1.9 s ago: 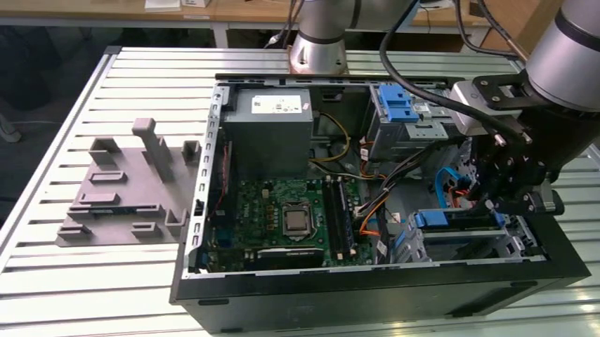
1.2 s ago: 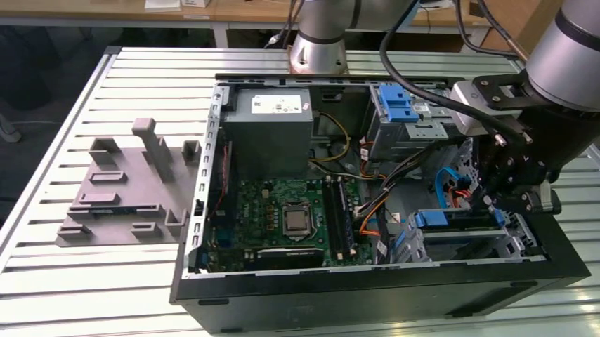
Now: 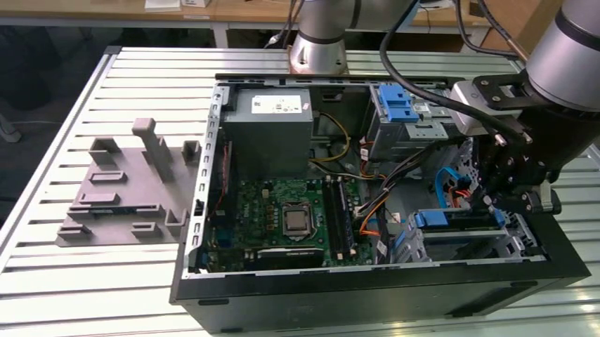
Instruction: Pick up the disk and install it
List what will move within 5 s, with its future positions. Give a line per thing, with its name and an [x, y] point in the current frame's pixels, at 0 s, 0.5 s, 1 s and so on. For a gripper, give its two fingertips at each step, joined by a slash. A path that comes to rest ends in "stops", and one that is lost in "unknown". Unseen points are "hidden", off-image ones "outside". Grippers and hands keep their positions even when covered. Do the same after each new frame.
gripper: [480, 203]/[480, 204] [476, 203]/[476, 204] [468, 204]/[468, 205] [471, 200]/[471, 200] [477, 192]/[477, 193] [476, 188]/[476, 188] [474, 185]/[474, 186] [470, 183]/[470, 184] [469, 178]/[471, 184] [466, 176]/[469, 182] [463, 174]/[468, 184]

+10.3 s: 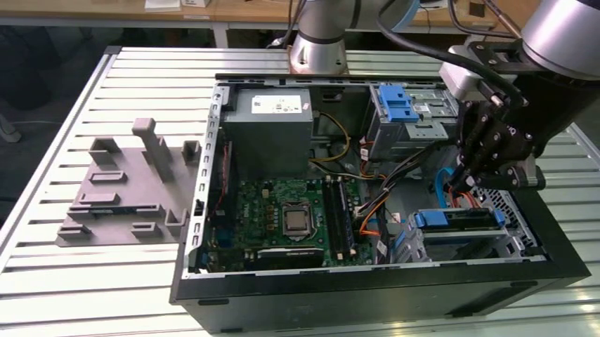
gripper: [459, 183]/[461, 188] [458, 186]/[460, 190] [458, 189]/[460, 193] [458, 192]/[460, 197] [460, 196]/[462, 200] [460, 198]/[462, 202] [461, 199]/[463, 203] [461, 201]/[463, 206] stops

